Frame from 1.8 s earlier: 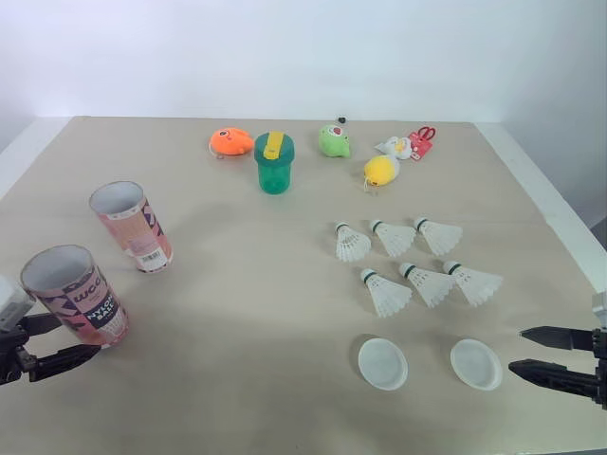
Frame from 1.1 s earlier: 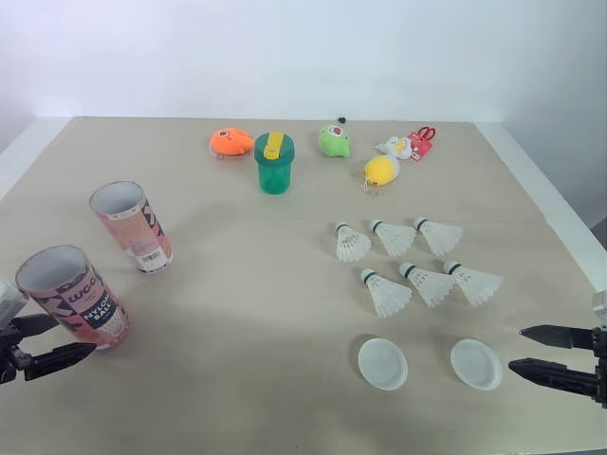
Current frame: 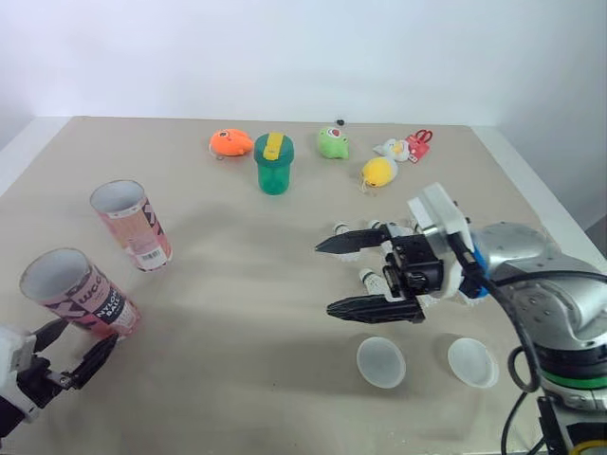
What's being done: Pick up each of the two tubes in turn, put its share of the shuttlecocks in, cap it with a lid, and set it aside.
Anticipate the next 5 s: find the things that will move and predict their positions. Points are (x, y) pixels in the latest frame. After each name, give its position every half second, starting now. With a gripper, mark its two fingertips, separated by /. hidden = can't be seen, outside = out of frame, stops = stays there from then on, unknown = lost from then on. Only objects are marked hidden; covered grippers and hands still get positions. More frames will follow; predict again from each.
pink tube with dark cross pattern: (81, 295) (78, 285) (78, 276) (81, 271) (81, 271) (129, 282) (167, 293) (186, 300) (184, 296) (193, 304) (200, 309)
white shuttlecock: (384, 292) (384, 292) (384, 292) (384, 292) (384, 292) (384, 292) (381, 292) (376, 291) (376, 291) (376, 290) (363, 283)
white shuttlecock: (426, 283) (426, 283) (426, 283) (426, 283) (426, 283) (426, 283) (423, 283) (417, 282) stops
left gripper: (119, 333)/(69, 318) (130, 310)/(84, 299) (140, 290)/(94, 283) (142, 280)/(98, 275) (139, 282)/(99, 277) (147, 314)/(127, 288) (156, 336)/(150, 298) (168, 341)/(163, 303) (169, 339)/(162, 300) (178, 349)/(171, 309) (185, 354)/(178, 314)
right gripper: (326, 310)/(315, 248) (311, 300)/(302, 242) (301, 293)/(295, 238) (301, 292)/(297, 238) (303, 296)/(300, 243) (332, 316)/(350, 273) (349, 328)/(382, 294) (346, 325)/(382, 299) (340, 319)/(375, 298) (337, 311)/(375, 294) (346, 297)/(362, 293)

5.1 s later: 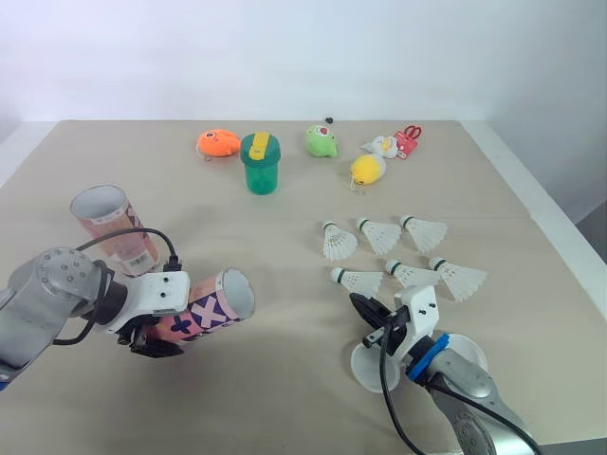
pink tube with dark cross pattern: (200, 308) (206, 301) (210, 298) (210, 297) (210, 297) (210, 297) (210, 297) (213, 297) (216, 296) (219, 296) (221, 296)
white shuttlecock: (358, 282) (318, 248) (254, 272) hidden hidden hidden hidden hidden hidden hidden hidden
white shuttlecock: (339, 241) (339, 241) (340, 240) (340, 240) (340, 240) (337, 234) (304, 227) (262, 262) (252, 275) (250, 281) (253, 282)
white shuttlecock: (414, 280) hidden hidden hidden (415, 278) (415, 278) hidden (422, 277) (424, 278) (427, 281) (429, 281)
round white lid: (376, 367) (377, 365) (378, 365) (378, 364) (377, 364) (377, 364) (380, 365) (381, 365) (383, 367) (386, 369) (389, 369)
left gripper: (185, 353)/(178, 314) (191, 345)/(184, 307) (196, 340)/(189, 303) (196, 340)/(189, 303) (196, 340)/(189, 303) (196, 340)/(189, 303) (198, 340)/(190, 303) (200, 339)/(192, 303) (203, 338)/(195, 302) (206, 337)/(198, 301) (208, 338)/(201, 302)
right gripper: (350, 294)/(358, 294) (316, 268)/(322, 264) (260, 289)/(265, 283) (292, 273)/(315, 259) (308, 252)/(340, 238) (313, 234)/(327, 230) (290, 236)/(296, 232) (252, 279)/(257, 272) (304, 276)/(329, 264) (378, 261)/(428, 241) (387, 276)/(436, 269)

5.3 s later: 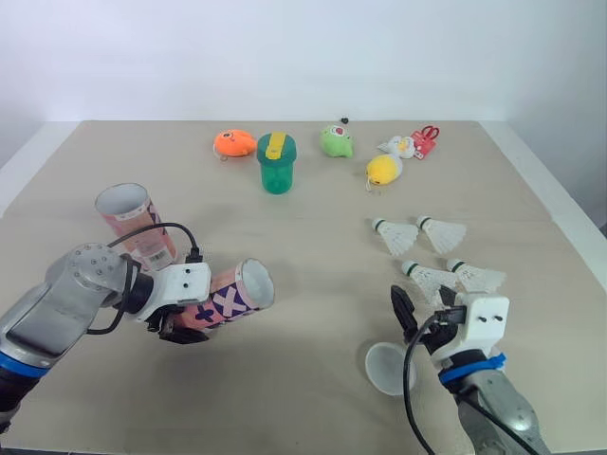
pink tube with dark cross pattern: (223, 297) (222, 297) (221, 297) (223, 295) (224, 294) (225, 292) (226, 290) (231, 286) (244, 273) (286, 239) (289, 250)
white shuttlecock: (430, 282) (429, 281) (426, 280) (357, 276) (288, 273) (256, 275) (253, 277) (257, 273) (266, 258) (289, 217) (289, 230)
left gripper: (210, 338)/(202, 302) (210, 340)/(202, 302) (211, 340)/(202, 302) (211, 338)/(203, 301) (212, 336)/(204, 300) (212, 335)/(204, 299) (215, 333)/(206, 297) (221, 330)/(211, 294) (241, 318)/(226, 284) (303, 283)/(277, 256) (313, 281)/(282, 261)
right gripper: (393, 285)/(441, 286) (391, 275)/(428, 279) (403, 272)/(411, 273) (341, 280)/(345, 265) (278, 288)/(280, 258) (249, 284)/(249, 263) (255, 274)/(253, 267) (277, 263)/(276, 257) (313, 273)/(311, 257) (381, 347)/(372, 293) (374, 356)/(371, 316)

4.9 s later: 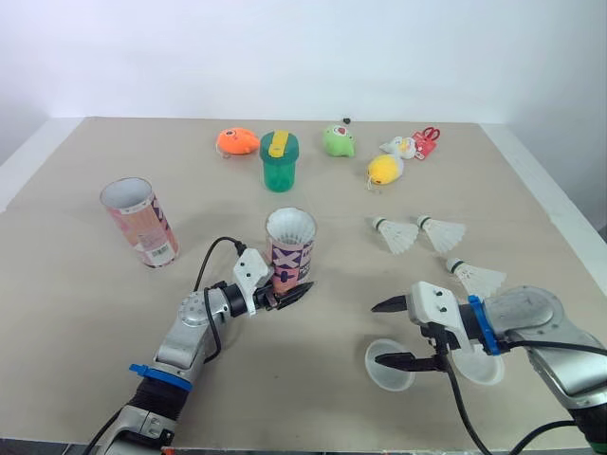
round white lid: (390, 365) (381, 351) (348, 290) (289, 215) (287, 221) (287, 224) (287, 226) (285, 227) stops
right gripper: (375, 359)/(371, 310) (368, 336)/(368, 325) (336, 269)/(338, 264) (277, 195)/(280, 188) (275, 204)/(278, 196) (276, 209)/(277, 202) (276, 211)/(276, 205) (273, 212)/(274, 206) (269, 212)/(270, 206) (266, 219)/(267, 213) (265, 223)/(266, 217)

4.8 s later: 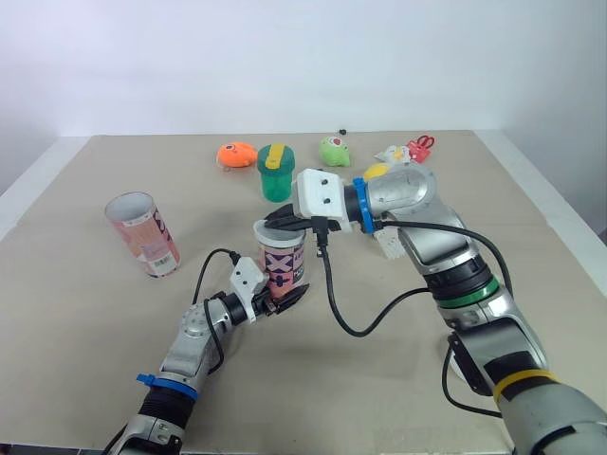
right gripper: (264, 225)/(265, 219) (267, 220)/(268, 214) (270, 214)/(270, 208) (271, 212)/(272, 206) (272, 215)/(272, 209) (272, 218)/(272, 211) (271, 217)/(270, 211) (270, 221)/(270, 215) (267, 224)/(267, 218) (259, 223)/(259, 217) (262, 225)/(262, 219)

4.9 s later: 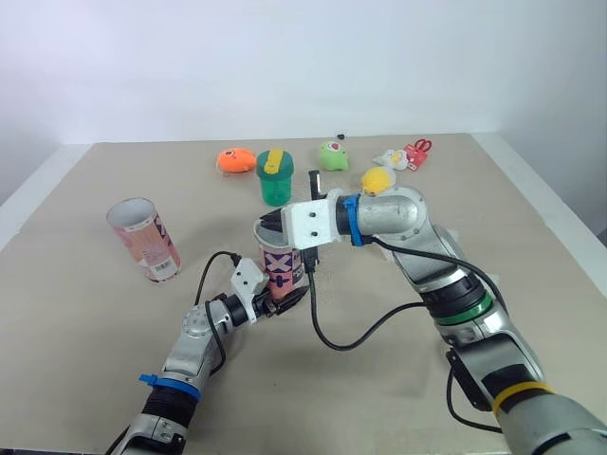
pink tube with dark cross pattern: (279, 256) (286, 254) (293, 254) (297, 259) (291, 261) (278, 258) (276, 248) (275, 245) (275, 247) (276, 247) (437, 194)
round white lid: (278, 230) (285, 228) (292, 228) (297, 233) (291, 238) (277, 234) (275, 223) (274, 221) (274, 224) (275, 225) (460, 160)
left gripper: (310, 285)/(277, 268) (316, 284)/(283, 266) (321, 284)/(289, 265) (326, 289)/(291, 267) (312, 297)/(279, 267) (273, 315)/(253, 278) (275, 316)/(258, 277) (272, 316)/(257, 277) (273, 308)/(256, 271) (268, 303)/(252, 267) (338, 278)/(318, 232)
right gripper: (260, 225)/(260, 218) (270, 228)/(270, 222) (278, 230)/(278, 225) (281, 231)/(281, 225) (315, 238)/(322, 203) (302, 299)/(315, 259) (282, 298)/(297, 261) (272, 293)/(289, 257) (269, 293)/(287, 258) (267, 292)/(286, 259) (386, 242)/(423, 225)

